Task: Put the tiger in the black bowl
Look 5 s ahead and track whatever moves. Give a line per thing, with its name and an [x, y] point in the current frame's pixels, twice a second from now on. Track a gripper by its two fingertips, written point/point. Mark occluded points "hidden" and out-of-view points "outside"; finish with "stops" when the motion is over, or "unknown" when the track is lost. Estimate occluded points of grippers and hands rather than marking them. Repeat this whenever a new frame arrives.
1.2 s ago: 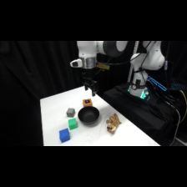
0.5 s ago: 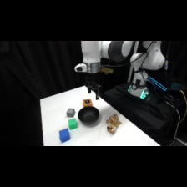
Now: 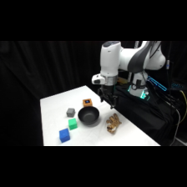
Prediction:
plush tiger toy: [113, 124] [113, 124] [113, 124] [113, 124] [113, 124] [112, 124] [110, 120] [103, 113] [94, 108] [87, 104] [90, 111]
gripper: [102, 101]/[111, 108] [110, 107]/[121, 114] [112, 114]/[123, 121] [108, 117]/[118, 124] [107, 121]/[116, 127] [109, 124]/[112, 127] [108, 123]/[109, 123] [103, 116]/[103, 117] [89, 106]/[90, 107] [88, 106]/[88, 107] [90, 111]/[91, 114]

